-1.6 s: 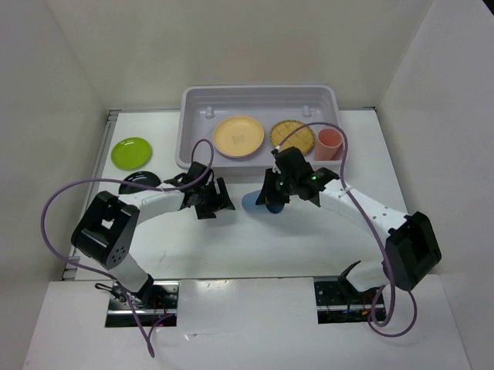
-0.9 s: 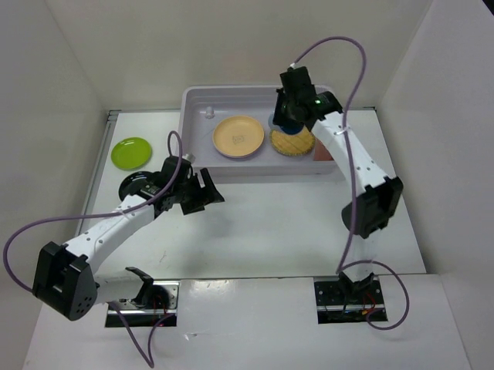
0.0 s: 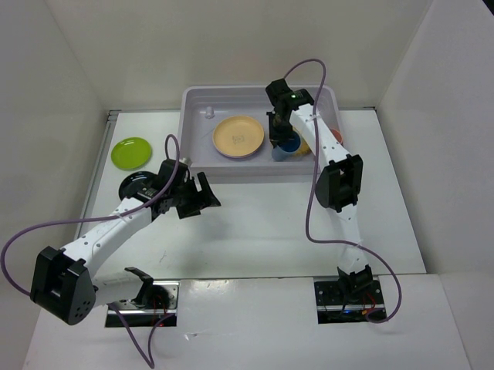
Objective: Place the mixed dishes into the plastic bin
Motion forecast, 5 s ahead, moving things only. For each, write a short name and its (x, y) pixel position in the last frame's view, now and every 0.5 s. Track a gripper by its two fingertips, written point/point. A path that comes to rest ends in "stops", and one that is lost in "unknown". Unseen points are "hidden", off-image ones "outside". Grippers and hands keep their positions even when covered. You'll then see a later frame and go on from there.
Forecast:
blue cup: (286, 147) (280, 147) (276, 146) stops
robot's left gripper: (201, 212)/(219, 204) (201, 212)/(219, 204) (200, 212)/(218, 204) (151, 175)/(172, 165) (145, 204)/(156, 189) (155, 211)/(158, 194) (159, 206)/(159, 186) (150, 214)/(145, 194) (150, 216)/(145, 198) (150, 208)/(148, 196) (146, 206)/(145, 200)
robot's right gripper: (276, 147)/(277, 147) (272, 153)/(275, 152) (263, 142)/(284, 142) (264, 93)/(293, 95) (297, 82)/(329, 86) (306, 117)/(337, 115) (300, 109)/(331, 107) (296, 106)/(327, 104) (296, 103)/(328, 102) (295, 99)/(328, 99) (294, 97)/(327, 96)

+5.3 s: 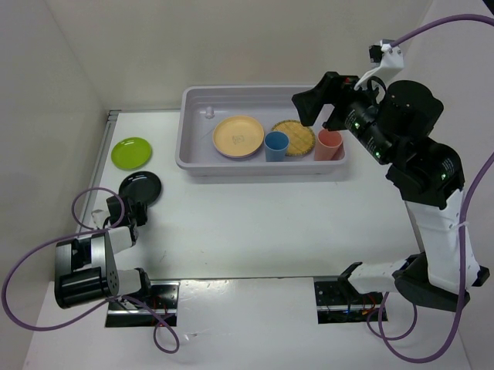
black plate: (140, 188) (141, 187) (153, 153) (166, 118) (209, 119) (236, 130) (240, 133) stops
robot's left gripper: (144, 205)/(143, 204) (141, 204)/(141, 204) (122, 185)/(122, 185) (147, 132)/(147, 132) (208, 123)/(208, 123) (222, 139)/(222, 139) (221, 142)/(228, 134) (183, 113)/(191, 102) (122, 179)/(126, 163) (138, 204)/(137, 188) (126, 194)/(125, 179)
robot's right gripper: (295, 95)/(328, 95) (297, 95)/(330, 94) (296, 96)/(329, 95) (294, 97)/(327, 95) (289, 97)/(321, 96) (289, 97)/(321, 96) (289, 97)/(321, 97) (287, 99)/(318, 98) (284, 108)/(314, 106) stops

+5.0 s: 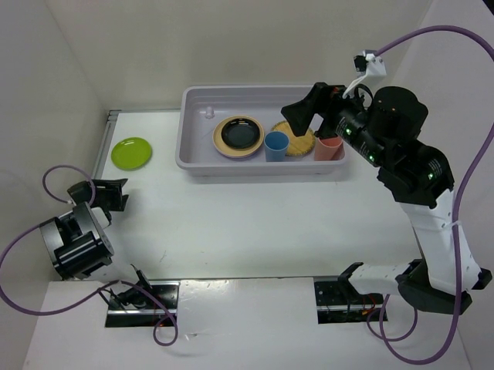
green plate: (131, 153) (131, 153) (131, 153) (131, 153) (132, 149) (124, 138) (134, 105) (191, 108) (241, 114) (239, 123) (235, 131)
robot's left gripper: (126, 194)/(125, 179) (126, 185)/(124, 171) (130, 174)/(129, 165) (131, 168)/(130, 163) (131, 164)/(131, 164) (126, 159)/(126, 159) (133, 125)/(133, 125) (193, 106)/(193, 106) (230, 126)/(230, 126) (231, 141)/(234, 138) (215, 123)/(222, 111)
robot's right gripper: (284, 107)/(315, 105) (281, 106)/(311, 104) (279, 104)/(309, 102) (278, 103)/(308, 101) (277, 103)/(308, 101) (290, 121)/(319, 119) (292, 131)/(321, 129) (292, 142)/(319, 140) (292, 140)/(320, 139) (290, 142)/(317, 141) (288, 143)/(314, 144)

